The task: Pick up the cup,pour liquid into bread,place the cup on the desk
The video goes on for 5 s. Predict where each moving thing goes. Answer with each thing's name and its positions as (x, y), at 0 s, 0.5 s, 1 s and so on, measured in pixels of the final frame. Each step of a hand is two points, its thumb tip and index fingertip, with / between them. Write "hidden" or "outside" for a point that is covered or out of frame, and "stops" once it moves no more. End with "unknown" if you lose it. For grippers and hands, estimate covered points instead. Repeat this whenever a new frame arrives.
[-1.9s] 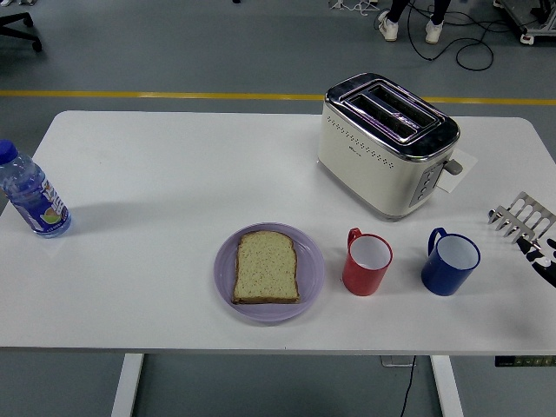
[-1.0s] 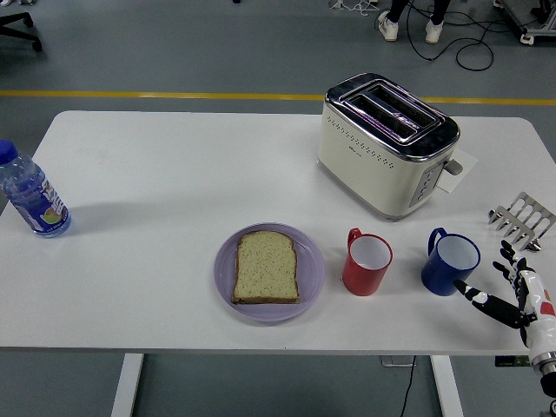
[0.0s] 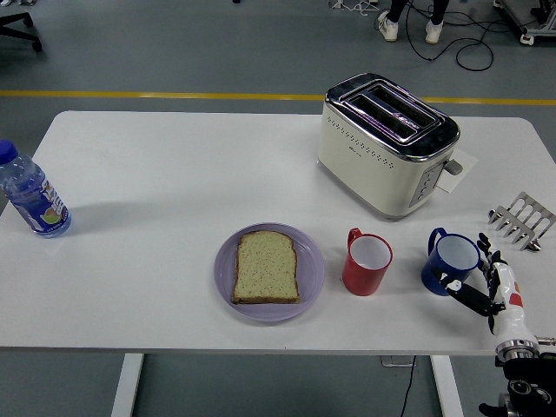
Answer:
blue mug: (451, 263) (451, 263) (451, 263) (453, 261) (458, 259) (465, 257) (469, 256) (480, 248) (490, 224) (491, 199) (460, 185)
five-fingered robot hand: (434, 271)/(481, 235) (429, 267)/(477, 233) (425, 262)/(474, 231) (426, 260)/(475, 230) (434, 257)/(479, 230) (441, 258)/(480, 236) (445, 257)/(482, 237) (455, 249)/(492, 230) (465, 227)/(503, 208) (465, 206)/(504, 182) (434, 197)/(472, 164)

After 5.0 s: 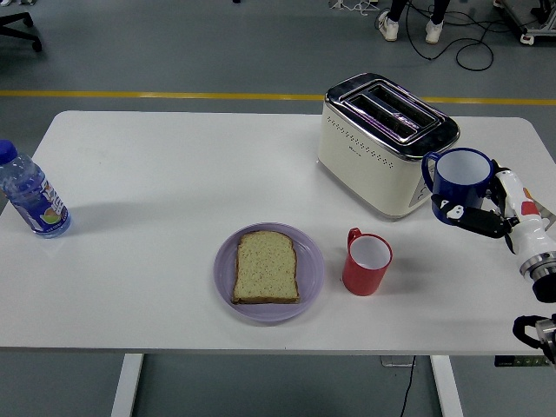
blue mug: (460, 185) (402, 180) (367, 175) (328, 187) (309, 202) (306, 194) (323, 162) (412, 95) (485, 111) (514, 157) (502, 203)
five-fingered robot hand: (434, 197)/(472, 164) (381, 201)/(408, 152) (354, 201)/(363, 146) (325, 213)/(315, 160) (312, 221)/(290, 178) (310, 216)/(286, 170) (318, 188)/(312, 132) (385, 116)/(422, 63) (455, 124)/(501, 86) (485, 164)/(529, 136) (477, 209)/(516, 186)

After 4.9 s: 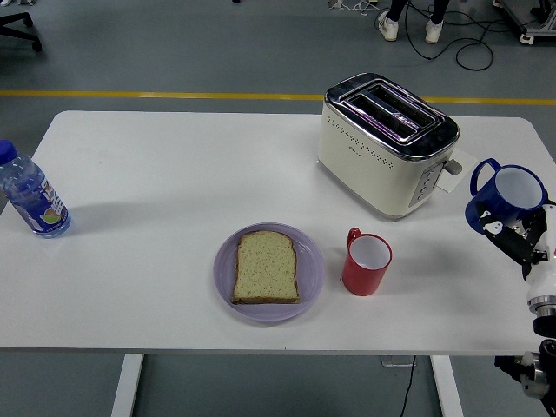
blue mug: (505, 199) (489, 221) (479, 240) (477, 252) (475, 262) (475, 259) (475, 261) (475, 264) (473, 266) stops
five-fingered robot hand: (480, 204)/(520, 182) (464, 227)/(504, 205) (454, 246)/(494, 224) (452, 259)/(492, 237) (452, 267)/(491, 245) (452, 264)/(490, 243) (451, 266)/(490, 244) (450, 269)/(489, 246) (447, 274)/(489, 240) (445, 277)/(489, 234) (446, 269)/(491, 226)

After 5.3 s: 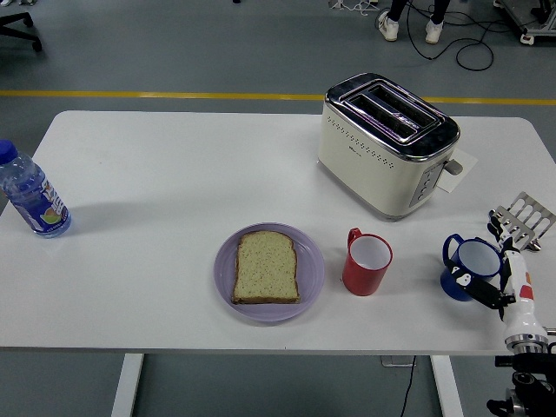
five-fingered robot hand: (447, 261)/(492, 217) (447, 231)/(502, 179) (481, 196)/(534, 152) (552, 172)/(554, 156) outside outside (553, 189)/(554, 165) (553, 190)/(554, 165) (554, 191)/(554, 165) (553, 191)/(554, 164) (553, 185)/(554, 161)

